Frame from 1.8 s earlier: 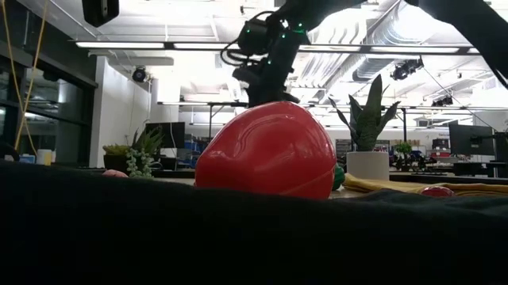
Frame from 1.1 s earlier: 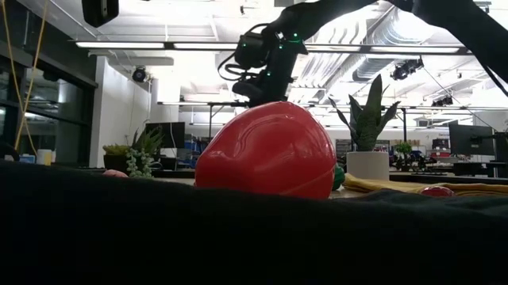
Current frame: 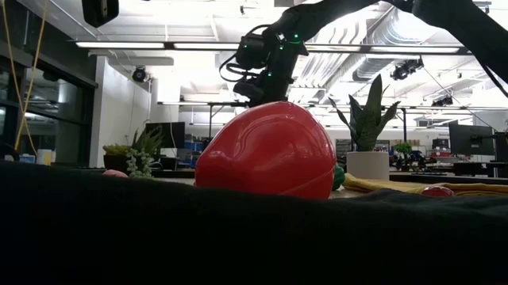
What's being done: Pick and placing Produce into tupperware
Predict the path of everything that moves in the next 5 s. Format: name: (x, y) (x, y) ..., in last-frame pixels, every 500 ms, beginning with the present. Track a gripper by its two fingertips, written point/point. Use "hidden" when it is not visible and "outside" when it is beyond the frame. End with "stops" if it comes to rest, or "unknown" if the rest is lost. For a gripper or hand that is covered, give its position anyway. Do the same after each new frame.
robot's right gripper: (254, 137)/(261, 139) (251, 135)/(261, 138) (248, 94)/(257, 99) (253, 4)/(259, 19) outside outside outside outside (384, 38)/(431, 38) (412, 50)/(456, 44) (402, 125)/(445, 131)

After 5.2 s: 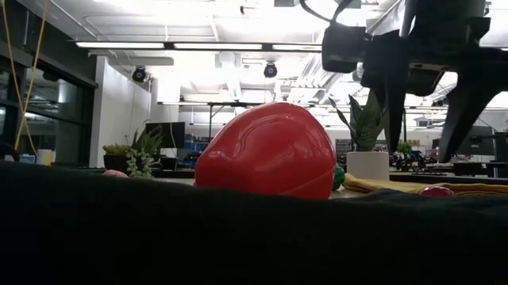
small red toy fruit: (437, 195) (437, 195) (437, 195) (437, 195) (435, 195) (434, 195) (431, 195) (428, 174) (378, 130) (315, 82) (271, 66)
robot's right gripper: (394, 156)/(440, 164) (422, 162)/(473, 168) (415, 193)/(467, 200) (408, 192)/(457, 199) (408, 193)/(458, 199) (404, 206)/(454, 214) (415, 208)/(446, 212) (411, 190)/(438, 193) (385, 77)/(407, 79) (318, 42)/(334, 49) (254, 68)/(264, 75)

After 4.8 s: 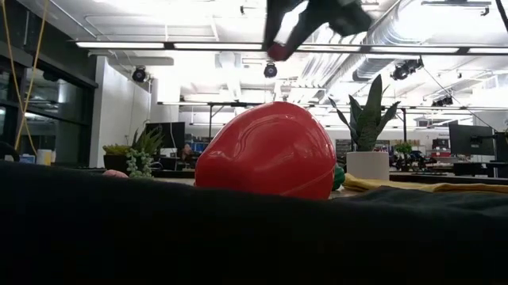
small red toy fruit: (278, 52) (261, 88) hidden hidden hidden hidden hidden hidden hidden hidden hidden
robot's right gripper: (267, 53)/(280, 60) (255, 88)/(263, 93) (264, 101)/(270, 105) (260, 104)/(265, 108) (258, 123)/(263, 127) (254, 137)/(259, 140) (250, 137)/(255, 140) (247, 136)/(256, 141) (234, 87)/(241, 96) (267, 85)/(273, 92) (322, 109)/(337, 116)

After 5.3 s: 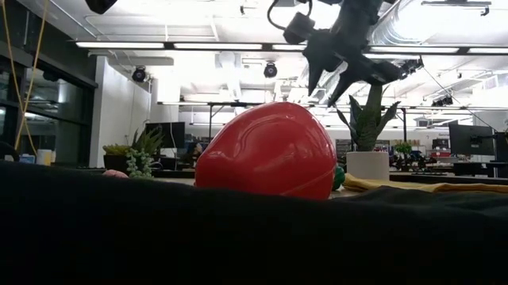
robot's left gripper: outside outside outside outside outside (156, 10)/(156, 10) (160, 26)/(160, 26) stops
robot's right gripper: (310, 99)/(328, 107) (407, 97)/(420, 104) outside outside outside outside outside outside outside outside outside

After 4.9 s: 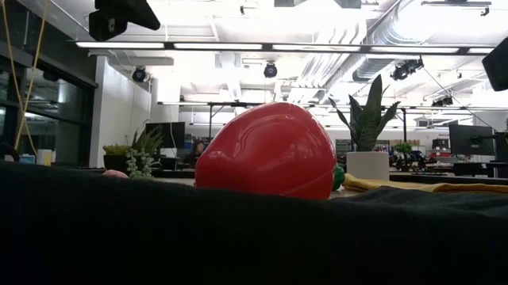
small pink toy fruit: hidden hidden hidden hidden hidden hidden (243, 49) (232, 80) hidden hidden hidden
robot's left gripper: (158, 28)/(158, 28) (158, 28)/(158, 28) (158, 28)/(158, 28) (158, 27)/(158, 27) (156, 26)/(156, 26) (151, 22)/(151, 22) (139, 6)/(139, 6) outside outside outside outside
robot's right gripper: outside outside outside outside (432, 20)/(419, 44) (289, 35)/(294, 47) (239, 46)/(247, 54) (230, 84)/(239, 89) (247, 124)/(256, 127) (248, 149)/(259, 151) (246, 150)/(260, 152)

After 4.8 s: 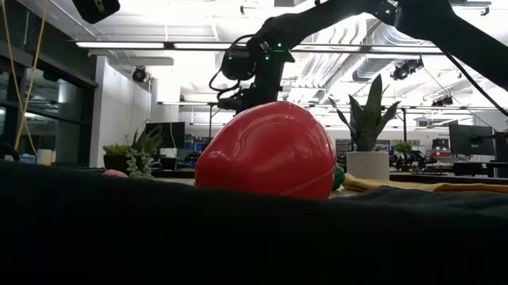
robot's left gripper: outside outside outside outside outside outside outside outside (6, 52)/outside (3, 119)/outside (20, 115)/outside
robot's right gripper: (246, 150)/(260, 152) (242, 130)/(256, 133) (242, 81)/(254, 88) (319, 23)/(328, 32) (368, 11)/(372, 34) (377, 28)/(378, 55) (379, 28)/(379, 55) (372, 33)/(373, 58) (363, 42)/(367, 63) (358, 45)/(364, 65) (357, 46)/(364, 66)

